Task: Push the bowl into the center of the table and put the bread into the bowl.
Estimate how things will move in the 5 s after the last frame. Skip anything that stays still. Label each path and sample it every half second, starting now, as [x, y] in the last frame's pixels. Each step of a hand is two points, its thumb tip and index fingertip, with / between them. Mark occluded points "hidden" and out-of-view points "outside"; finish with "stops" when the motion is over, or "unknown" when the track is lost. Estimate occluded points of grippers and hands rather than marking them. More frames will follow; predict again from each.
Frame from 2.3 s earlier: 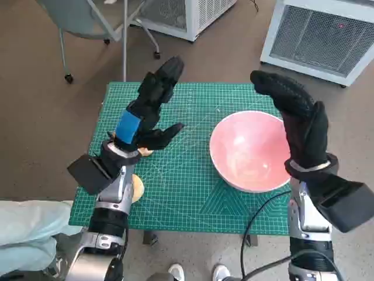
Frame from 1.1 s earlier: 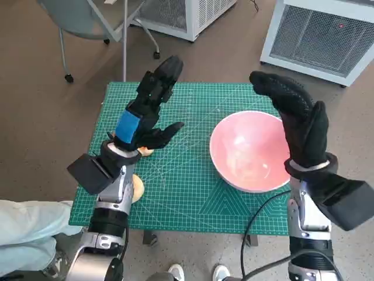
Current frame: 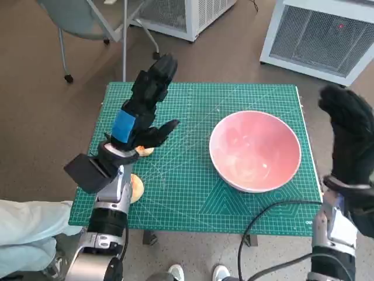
pink bowl: [255, 151] [255, 151] [255, 151] [244, 149] [228, 147] [212, 145] [204, 144] stops
hand on the left: [178, 122]/[171, 57] [176, 121]/[169, 57] [173, 120]/[165, 57] [167, 120]/[158, 56] [157, 122]/[147, 59] [150, 125]/[137, 62] [149, 125]/[135, 62] [150, 123]/[135, 59] [150, 118]/[137, 55] [145, 119]/[139, 56] [136, 128]/[143, 62]
hand on the right: [373, 119]/[323, 91] [368, 132]/[325, 108] [351, 128]/[315, 111] [329, 118]/[299, 106] [311, 109]/[282, 100] [293, 100]/[265, 93] [288, 94]/[260, 89] [302, 97]/[264, 86] [324, 105]/[267, 82] [339, 116]/[268, 83] [341, 128]/[266, 90]

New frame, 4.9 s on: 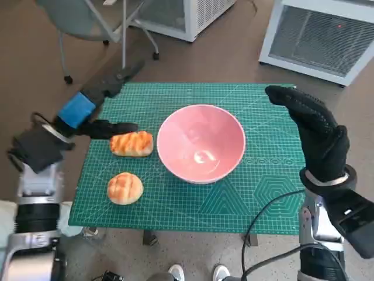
oblong bread loaf: [133, 143] [133, 143] [133, 143] [133, 143] [133, 143] [133, 143] hidden [135, 111] [143, 101] [169, 108] [201, 133]
hand on the left: [137, 127]/[143, 63] [130, 140]/[140, 87] [129, 148]/[142, 104] [132, 154]/[146, 114] [136, 159]/[150, 122] [136, 156]/[147, 127] [136, 150]/[148, 122] [139, 124]/[151, 97] [144, 117]/[160, 84] [168, 124]/[189, 90] [194, 147]/[222, 119]
hand on the right: [342, 127]/[268, 90] [336, 125]/[265, 90] [332, 124]/[262, 90] [331, 124]/[261, 90] [331, 124]/[261, 91] [333, 124]/[261, 91] [334, 124]/[261, 91] [332, 124]/[259, 92] [332, 125]/[259, 93] [332, 127]/[259, 95] [332, 131]/[259, 99]

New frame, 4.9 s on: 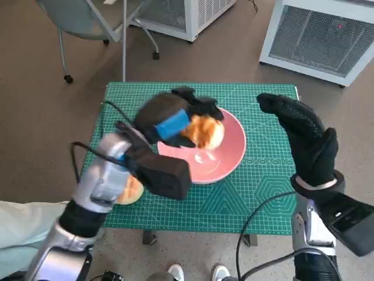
oblong bread loaf: [200, 131] [205, 145] [203, 152] [204, 151] [201, 157] stops
round bread bun: [126, 188] [126, 188] [126, 188] [126, 188] [126, 188] [126, 188] [126, 188] [126, 188] [127, 184] [127, 174] [127, 161]
hand on the left: [193, 145]/[221, 116] [199, 159]/[226, 133] [193, 160]/[226, 128] [171, 160]/[206, 111] [135, 166]/[166, 109] [117, 180]/[147, 124] [113, 196]/[145, 145] [118, 205]/[146, 158] [123, 202]/[145, 163] [123, 190]/[143, 157] [121, 176]/[142, 146]
hand on the right: [331, 129]/[259, 98] [333, 135]/[260, 102] [334, 136]/[261, 103] [331, 137]/[259, 103] [328, 136]/[257, 104] [325, 135]/[255, 103] [323, 132]/[252, 103] [321, 130]/[251, 103] [324, 129]/[252, 102] [326, 128]/[254, 101] [327, 126]/[255, 99]

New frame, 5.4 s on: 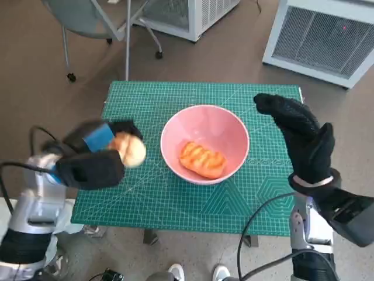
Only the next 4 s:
round bread bun: [126, 150] [165, 114] [219, 115] [228, 130] [226, 136] [204, 134] [199, 136] stops
hand on the left: [120, 164]/[141, 136] [158, 129]/[180, 97] [209, 128]/[237, 97] [218, 143]/[246, 114] [216, 147]/[245, 111] [211, 142]/[237, 97] [205, 132]/[222, 76] [202, 114]/[205, 42] [188, 109]/[198, 36]
hand on the right: [328, 124]/[256, 98] [327, 122]/[254, 97] [325, 124]/[252, 100] [328, 127]/[254, 101] [332, 129]/[258, 101] [334, 129]/[260, 101] [343, 127]/[266, 97] [361, 117]/[277, 83] [371, 104]/[282, 65]

